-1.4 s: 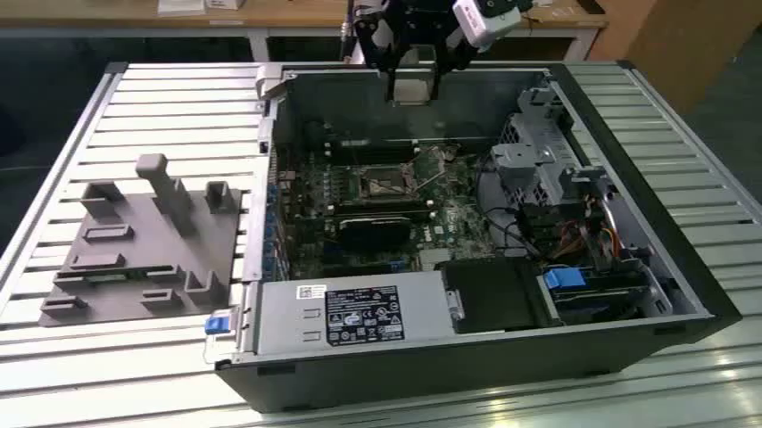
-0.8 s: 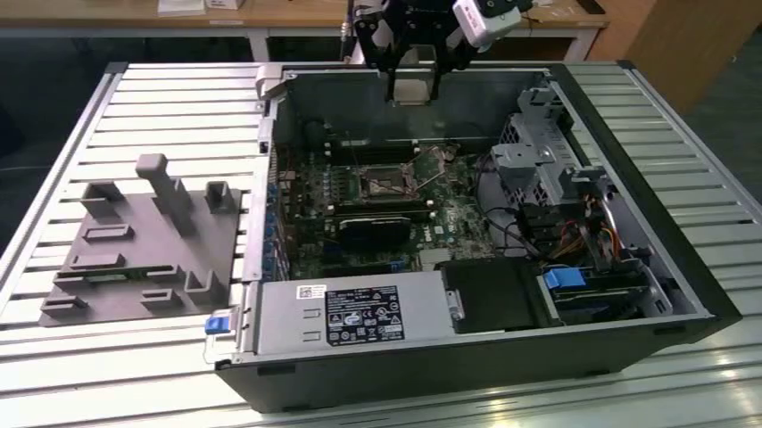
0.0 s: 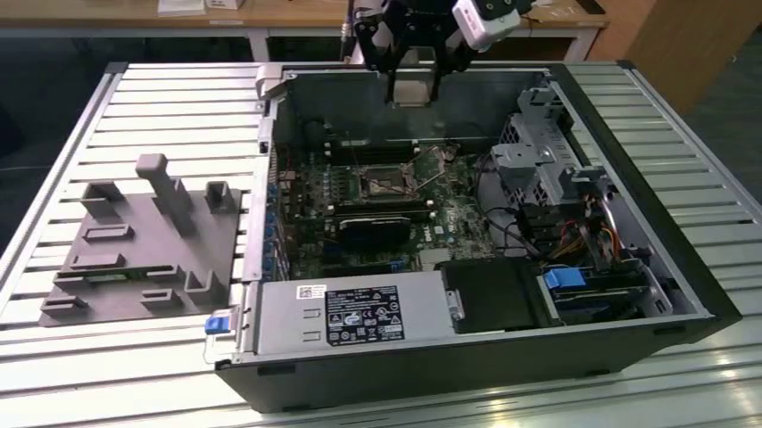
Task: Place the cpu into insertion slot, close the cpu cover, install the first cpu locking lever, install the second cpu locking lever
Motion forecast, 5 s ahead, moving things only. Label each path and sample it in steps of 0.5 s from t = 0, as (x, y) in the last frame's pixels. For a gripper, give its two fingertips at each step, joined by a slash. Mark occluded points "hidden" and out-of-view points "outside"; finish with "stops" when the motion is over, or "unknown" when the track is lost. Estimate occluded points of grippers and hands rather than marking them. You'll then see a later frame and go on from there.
silver square CPU: (411, 93) (410, 98) (408, 104) (407, 110) (405, 115) (402, 121) (401, 127) (401, 133) (400, 138) stops
gripper: (430, 96)/(394, 96) (429, 101)/(393, 100) (428, 107)/(392, 107) (427, 113)/(392, 113) (424, 119)/(389, 119) (420, 124)/(386, 124) (419, 130)/(385, 130) (418, 135)/(384, 135) (417, 140)/(384, 140) stops

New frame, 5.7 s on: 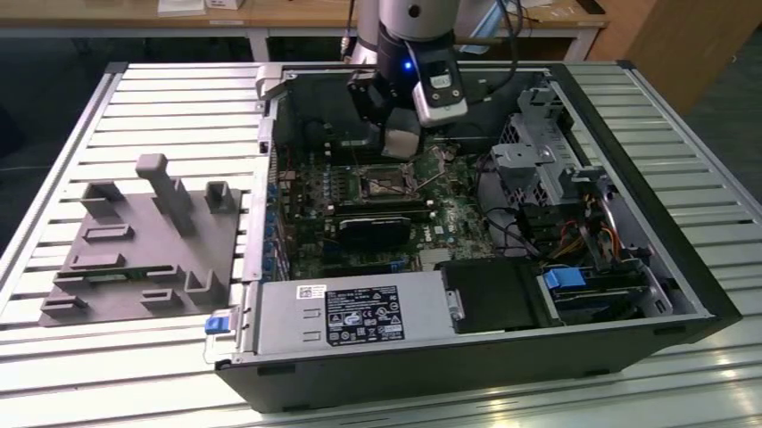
gripper: (420, 149)/(388, 143) (420, 151)/(389, 143) (421, 154)/(391, 144) (421, 156)/(392, 144) (421, 158)/(394, 144) (422, 160)/(395, 145) (422, 161)/(397, 145) (421, 163)/(399, 146) stops

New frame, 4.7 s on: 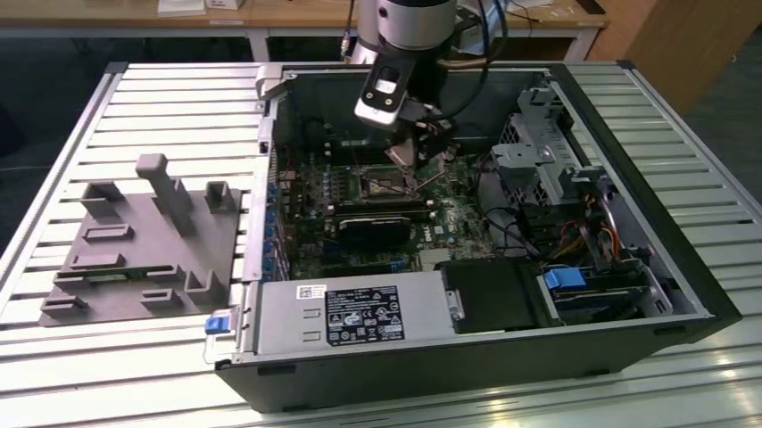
silver square CPU: (405, 153) (405, 154) (405, 156) (406, 158) (406, 160) (405, 162) (403, 165) (401, 167) (399, 168) stops
gripper: (421, 166)/(402, 146) (420, 168)/(404, 147) (419, 169)/(405, 148) (418, 171)/(407, 149) (417, 174)/(409, 152) (415, 178)/(408, 155) (412, 180)/(406, 158) (410, 182)/(405, 159) (407, 182)/(402, 159) (403, 181)/(398, 159) (399, 183)/(394, 161)

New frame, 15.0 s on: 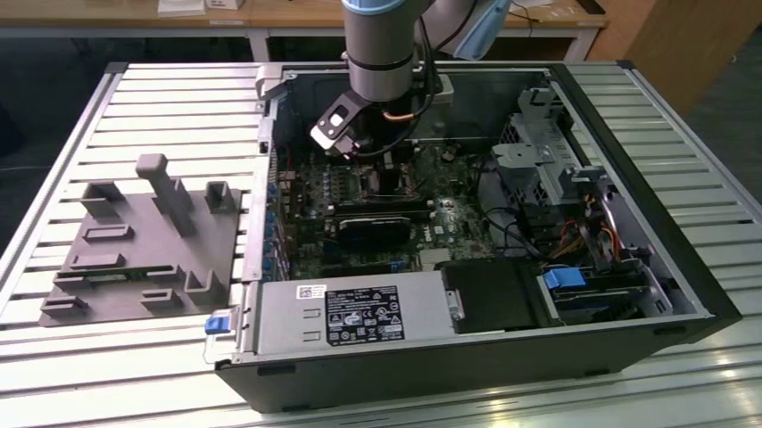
gripper: (388, 195)/(384, 171) (388, 195)/(384, 171) (388, 193)/(385, 169) (389, 190)/(385, 166) (389, 190)/(385, 166) (388, 187)/(385, 170) (387, 183)/(386, 175) stops

